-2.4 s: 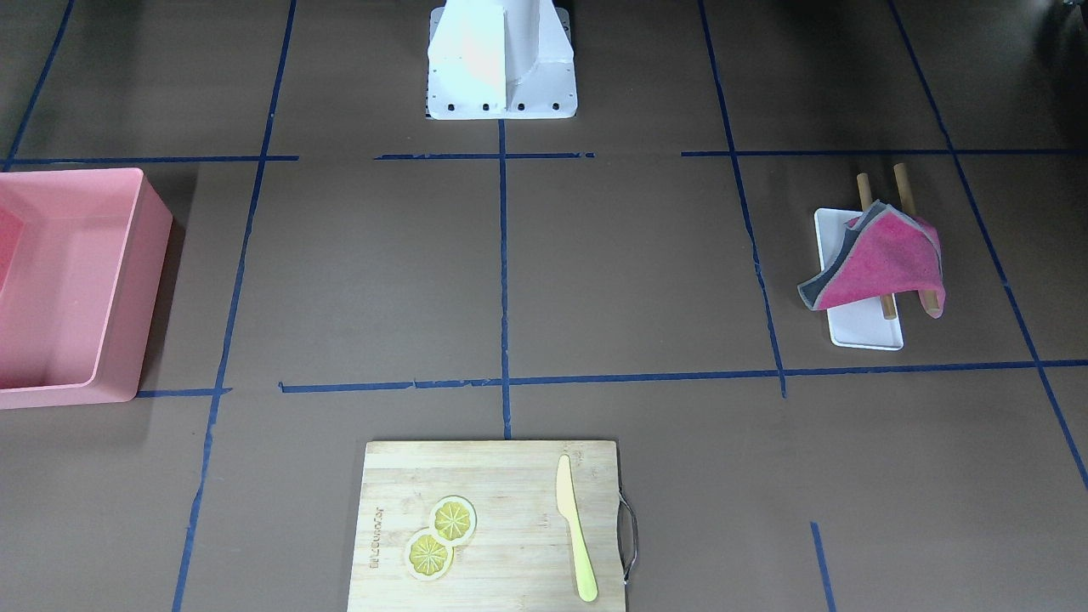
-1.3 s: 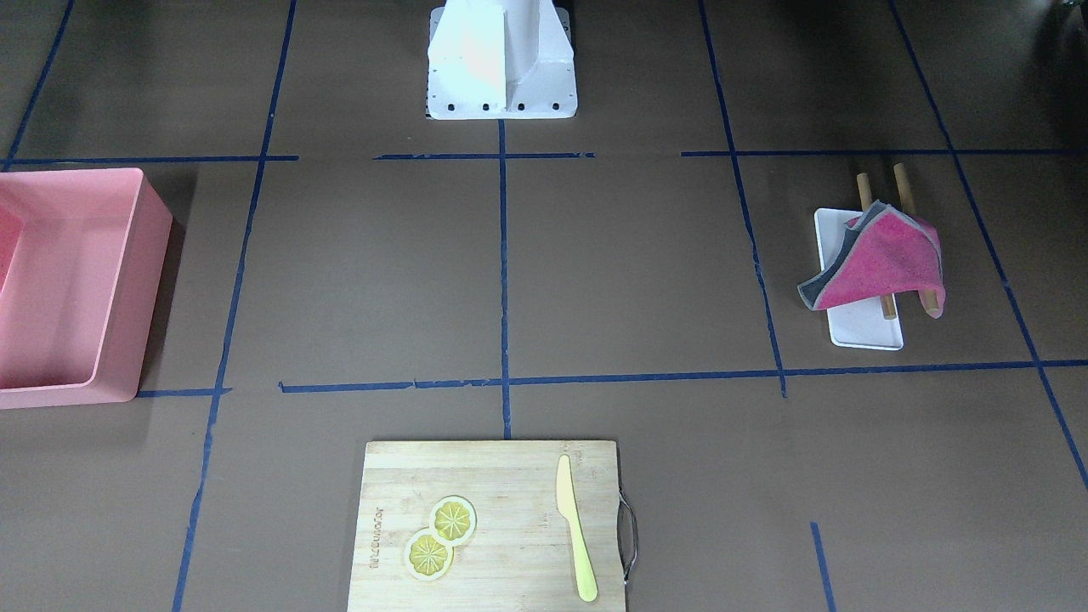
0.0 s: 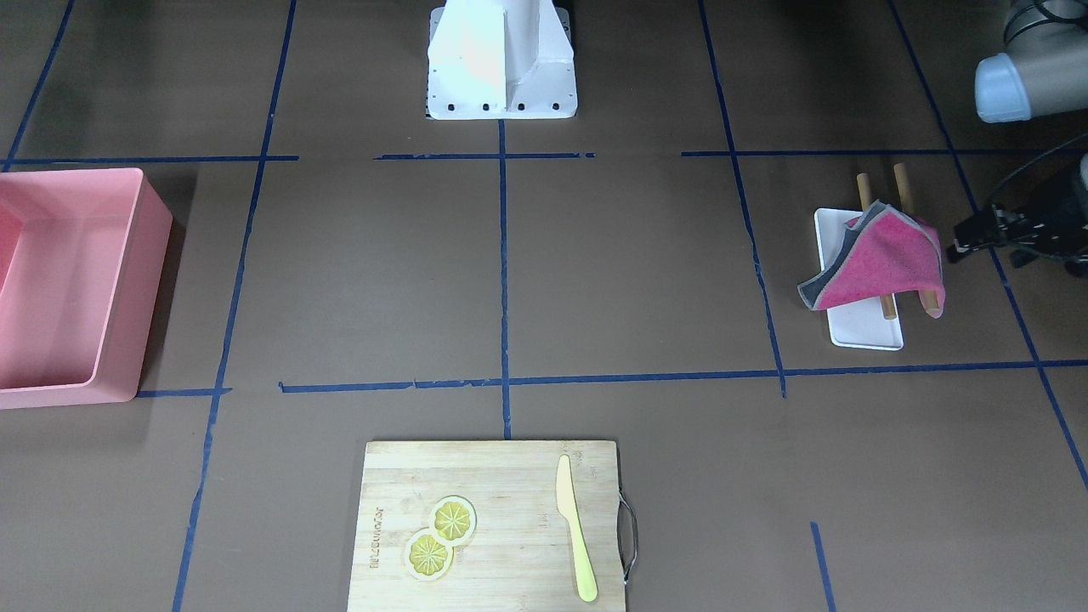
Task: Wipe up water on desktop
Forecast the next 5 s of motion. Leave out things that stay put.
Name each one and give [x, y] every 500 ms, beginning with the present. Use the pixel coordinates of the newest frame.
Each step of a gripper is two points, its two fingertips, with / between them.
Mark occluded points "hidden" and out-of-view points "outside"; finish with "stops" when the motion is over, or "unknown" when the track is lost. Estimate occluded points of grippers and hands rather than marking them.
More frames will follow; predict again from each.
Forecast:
pink cloth: [877, 260] [876, 260] [875, 260] [873, 261] [869, 264] [758, 268] [621, 271] [513, 274] [481, 274] [477, 267] [460, 245]
robot's left gripper: [1009, 263]/[949, 258] [959, 270]/[902, 264] [929, 271]/[908, 269] [920, 264]/[918, 264] [902, 254]/[900, 254] [775, 251]/[773, 251] [620, 240]/[618, 240] [518, 259]/[515, 260] [497, 259]/[495, 260] [489, 250]/[487, 251] [472, 229]/[470, 230]
robot's right gripper: outside outside outside outside outside outside [83, 270]/[18, 301] [243, 222]/[182, 259] [384, 189]/[325, 230] [447, 169]/[390, 210] [473, 169]/[416, 204]

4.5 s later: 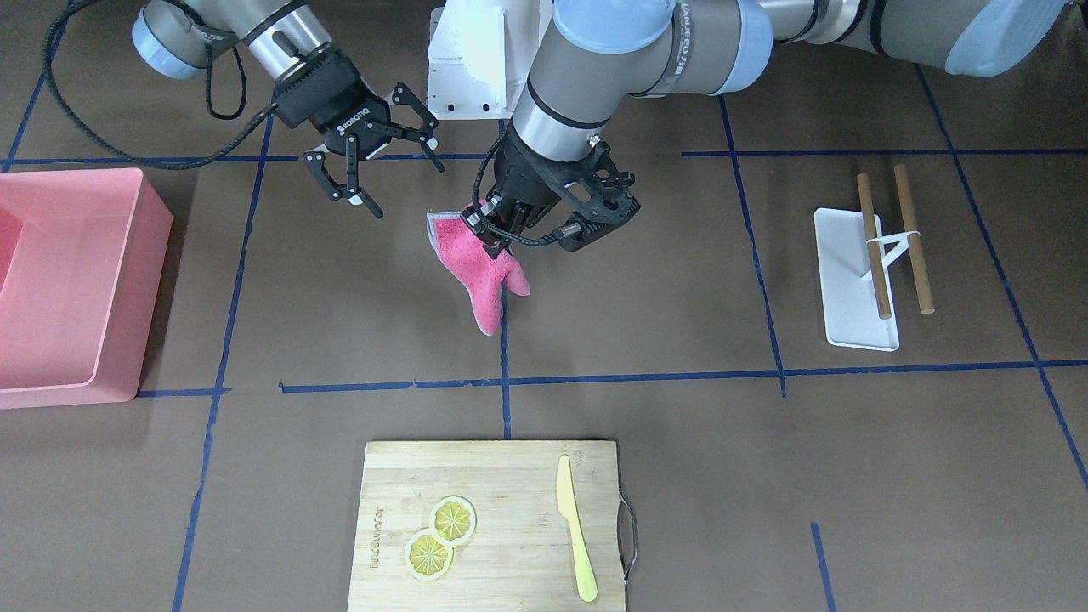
pink cloth: [478, 269] [461, 246] [456, 226] [459, 218] [463, 215] [419, 224] [363, 236] [308, 248] [350, 256] [392, 264] [396, 270]
robot's left gripper: [490, 250]/[488, 252] [473, 230]/[471, 231] [465, 206]/[462, 207] [462, 196]/[460, 197] [461, 193]/[458, 194] [474, 185]/[447, 192] [532, 189]/[485, 198] [620, 230]/[572, 240] [687, 260]/[639, 271] [785, 290]/[736, 300] [865, 303]/[813, 312]
robot's right gripper: [446, 169]/[388, 211] [472, 169]/[415, 204] [477, 172]/[419, 204] [474, 180]/[433, 202] [459, 193]/[445, 200] [448, 199]/[446, 201] [405, 203]/[402, 204] [291, 230]/[288, 231] [256, 246]/[253, 246] [370, 242]/[368, 242] [359, 251]/[356, 251]

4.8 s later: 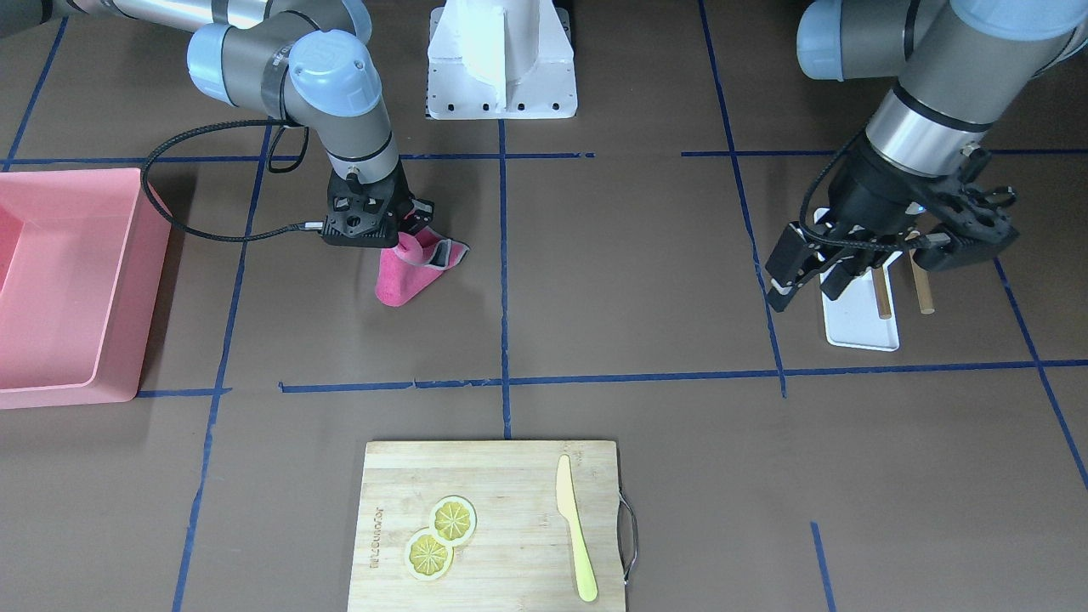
pink cloth: [413, 269] [377, 272] [345, 275] [391, 269] [299, 264] [130, 259] [33, 265] [44, 284] [55, 304] stops
robot's left gripper: [824, 297]/[774, 307] [917, 306]/[863, 314] [1009, 292]/[951, 295] [1086, 274]/[1026, 272] outside/[1055, 252] outside/[1056, 231] outside/[1050, 221] outside/[1048, 216] outside/[1057, 211] outside outside
robot's right gripper: [398, 243]/[395, 243] [293, 247]/[290, 247] [333, 251]/[330, 251] [406, 238]/[403, 237] [305, 245]/[302, 245] [138, 253]/[134, 253] outside outside outside outside outside

